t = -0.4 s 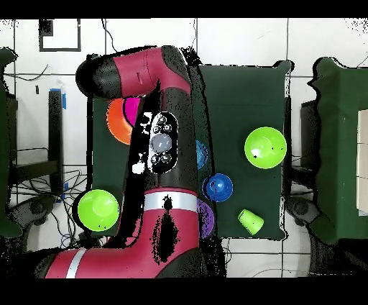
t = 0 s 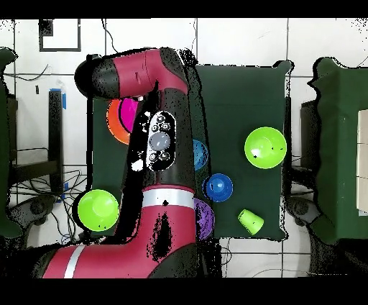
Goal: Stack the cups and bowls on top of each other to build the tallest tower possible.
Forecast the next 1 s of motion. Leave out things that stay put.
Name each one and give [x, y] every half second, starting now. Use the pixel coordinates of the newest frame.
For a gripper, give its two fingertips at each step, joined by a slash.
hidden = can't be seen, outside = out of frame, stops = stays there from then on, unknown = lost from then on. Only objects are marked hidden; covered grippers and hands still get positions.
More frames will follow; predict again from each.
pink bowl: [141, 113] [135, 109] [135, 112]
orange bowl: [132, 120] [133, 117] [136, 113]
robot gripper: [135, 92]/[137, 100] [128, 89]/[131, 97] [128, 89]/[131, 97]

